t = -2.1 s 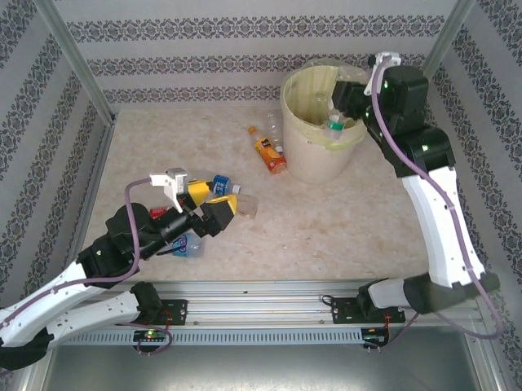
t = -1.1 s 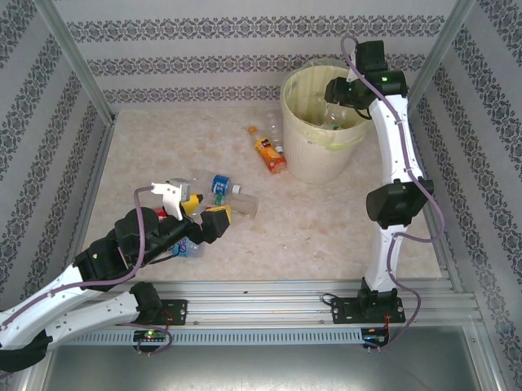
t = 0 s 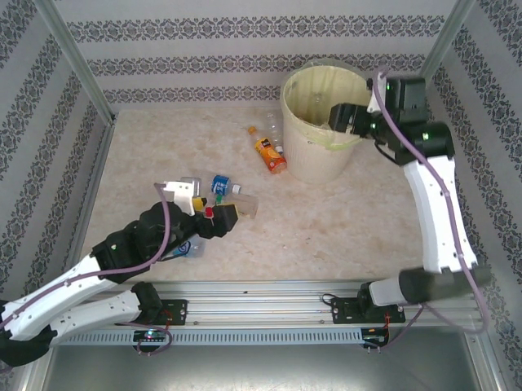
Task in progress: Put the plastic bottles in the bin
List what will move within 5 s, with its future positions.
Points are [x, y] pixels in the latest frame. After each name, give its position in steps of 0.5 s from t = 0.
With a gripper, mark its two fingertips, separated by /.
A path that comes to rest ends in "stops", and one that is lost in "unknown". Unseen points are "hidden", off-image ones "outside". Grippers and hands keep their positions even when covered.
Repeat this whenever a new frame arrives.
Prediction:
orange drink bottle: [268, 152] [268, 152] [268, 152] [268, 152] [268, 152] [268, 152] [268, 152] [269, 152] [263, 163] [263, 157] [278, 192]
robot's left gripper: [207, 200]/[235, 205] [214, 189]/[241, 184] [237, 172]/[262, 161] [250, 173]/[272, 162] [260, 169]/[278, 155] [262, 167]/[277, 154] [265, 166]/[277, 154] [269, 163]/[278, 155] [263, 175]/[272, 167] [258, 172]/[270, 171] [269, 211]/[282, 218]
robot's right gripper: [335, 115]/[365, 120] [318, 182]/[346, 177] [325, 198]/[353, 194] [326, 201]/[353, 198] [327, 205]/[354, 203] [328, 205]/[355, 204] [328, 205]/[355, 204] [327, 205]/[355, 205] [325, 205]/[352, 205] [309, 200]/[332, 204] [279, 190]/[301, 193]

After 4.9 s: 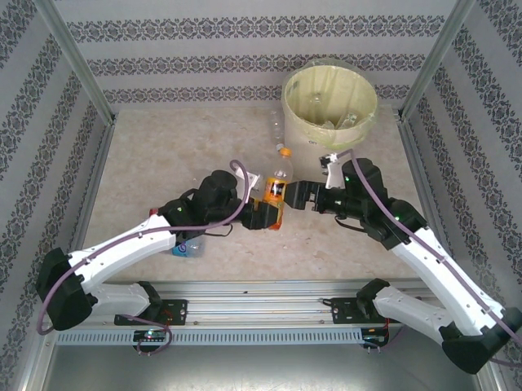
clear bottle with green label: [347, 123] [347, 123] [347, 123] [347, 123] [347, 123] hidden [347, 123] hidden hidden [343, 134] [343, 135]
orange drink bottle: [277, 190] [282, 200] [284, 199] [286, 198] [297, 186] [328, 136] [338, 92] [331, 90] [324, 98] [328, 106] [333, 105]
white bin with yellow liner: [329, 121] [329, 121] [329, 121] [329, 121] [329, 121] [329, 121] [329, 121] [329, 121] [327, 123] [321, 133] [321, 133]
robot's left gripper: [267, 206]/[280, 213] [270, 215]/[284, 223] [273, 216]/[287, 225] [274, 215]/[288, 223] [271, 208]/[293, 222] [258, 196]/[279, 209] [241, 190]/[263, 202] [241, 193]/[264, 205] [242, 195]/[265, 207] [246, 198]/[269, 209] [245, 199]/[268, 210]
robot's right gripper: [284, 191]/[306, 194] [274, 187]/[296, 190] [277, 183]/[297, 187] [278, 180]/[293, 184] [291, 171]/[305, 175] [326, 121]/[345, 124] [334, 69]/[356, 71] [320, 73]/[340, 72] [313, 89]/[331, 87] [326, 90]/[346, 91] [324, 86]/[345, 88]

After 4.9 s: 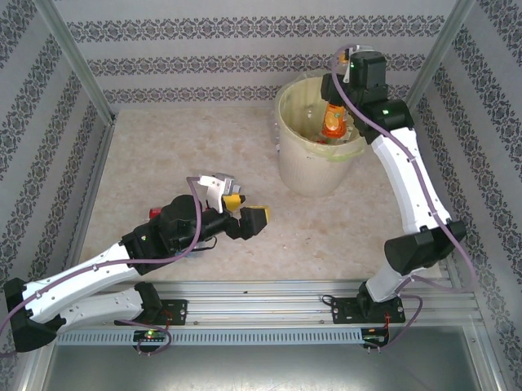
clear bottle with green label: [343, 134] [343, 136] hidden hidden [345, 136] [358, 134] [376, 131] stops
orange drink bottle: [337, 99] [319, 126] [319, 130] [322, 130] [328, 127] [340, 124] [359, 121] stops
white bin with yellow liner: [321, 133] [321, 133] [321, 133] [322, 133] [324, 133] [337, 131] [355, 127] stops
robot's left gripper: [246, 198]/[269, 209] [241, 199]/[265, 209] [235, 190]/[261, 198] [212, 195]/[238, 208] [206, 200]/[232, 213] [206, 200]/[232, 213] [206, 201]/[232, 214] [205, 201]/[231, 214] [205, 204]/[231, 217] [208, 205]/[235, 218] [212, 208]/[239, 220]
robot's right gripper: [331, 81]/[352, 83] [314, 100]/[341, 103] [303, 99]/[334, 99] [248, 124]/[276, 117] [233, 142]/[262, 134] [252, 133]/[282, 126] [271, 135]/[299, 128] [252, 143]/[277, 136] [267, 144]/[288, 141] [271, 145]/[287, 144] [275, 149]/[289, 148]

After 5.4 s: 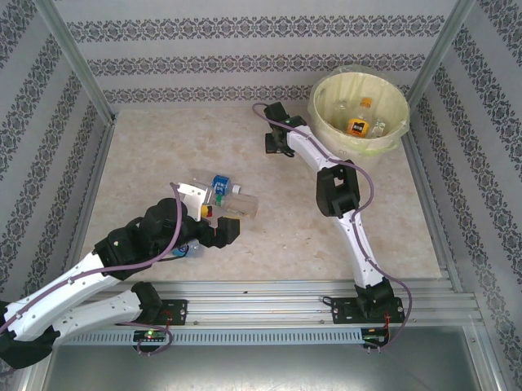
clear unlabelled bottle with white cap: hidden hidden hidden hidden hidden [280, 185] [271, 194] [272, 194] [274, 192] [276, 191] [300, 158]
robot's left gripper: [213, 208]/[239, 220] [213, 209]/[240, 221] [217, 208]/[244, 218] [218, 209]/[244, 214] [226, 196]/[249, 191] [255, 185]/[272, 179] [262, 184]/[275, 177] [265, 180]/[272, 176] [268, 181]/[275, 178] [267, 181]/[275, 176] [251, 172]/[261, 176]
robot's right gripper: [273, 148]/[286, 148] [277, 149]/[285, 149] [277, 154]/[284, 154] [278, 167]/[285, 167] [289, 194]/[296, 194] [281, 216]/[287, 216] [272, 225]/[279, 224] [268, 227]/[281, 225] [267, 209]/[284, 208] [269, 204]/[280, 204] [297, 175]/[309, 177]

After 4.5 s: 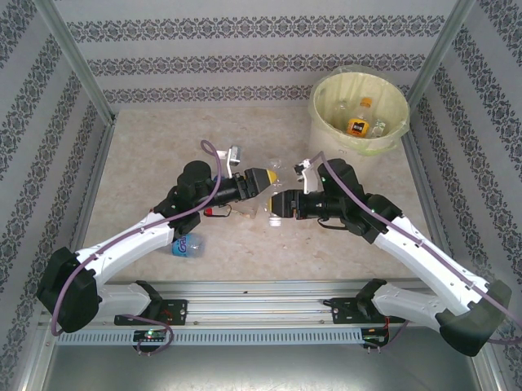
clear bottle with green label: [377, 130] hidden hidden hidden hidden hidden hidden hidden [347, 134] stops
orange drink bottle: [360, 121] [360, 121] [360, 121] [360, 121] [347, 124] [334, 127] stops
clear unlabelled bottle with white cap: [276, 191] [300, 158] [324, 125] [348, 92] [334, 102] [320, 111] [314, 117] [311, 121] [309, 125] stops
white bin with yellow liner: [356, 128] [356, 128] [356, 128] [356, 128] [344, 131] [331, 133] [326, 134] stops
robot's left gripper: [267, 181]/[275, 176] [252, 172]/[261, 175] [223, 188]/[237, 195] [220, 193]/[236, 198] [219, 195]/[236, 200] [217, 197]/[235, 201] [217, 200]/[238, 202] [206, 201]/[233, 203] [206, 213]/[234, 203] [224, 211]/[246, 194] [228, 213]/[249, 196]
robot's right gripper: [269, 204]/[280, 204] [297, 177]/[309, 178] [339, 114]/[355, 117] [341, 102]/[357, 104] [320, 117]/[335, 117] [303, 134]/[316, 135] [307, 128]/[330, 132] [318, 130]/[345, 130] [298, 198]/[323, 192] [298, 218]/[323, 214] [298, 221]/[322, 216]

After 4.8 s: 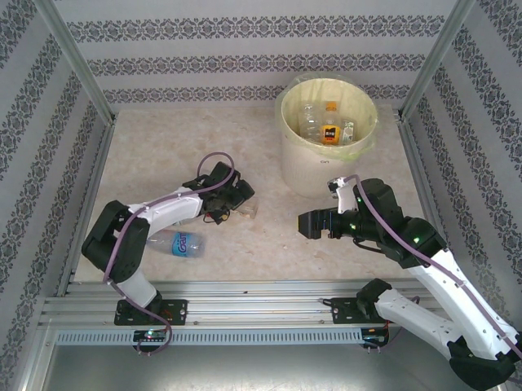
square clear bottle with green neck: [234, 204] [236, 206] [238, 207] [240, 209] [245, 209] [251, 209] [267, 193] [300, 152] [332, 112] [336, 112] [337, 123]
robot's left gripper: [227, 212]/[248, 195] [228, 210]/[244, 196] [229, 206]/[240, 198] [235, 212]/[244, 204] [244, 220]/[254, 212] [248, 216]/[257, 208] [254, 203]/[269, 190] [251, 184]/[267, 182] [227, 192]/[247, 198] [218, 201]/[242, 210] [211, 200]/[237, 208]
robot's right gripper: [298, 220]/[322, 216] [297, 222]/[322, 218] [285, 231]/[307, 229] [265, 226]/[284, 228] [252, 224]/[268, 226] [252, 226]/[267, 227] [262, 218]/[274, 218] [290, 194]/[304, 193] [326, 131]/[344, 131] [331, 126]/[348, 128] [331, 126]/[360, 128]

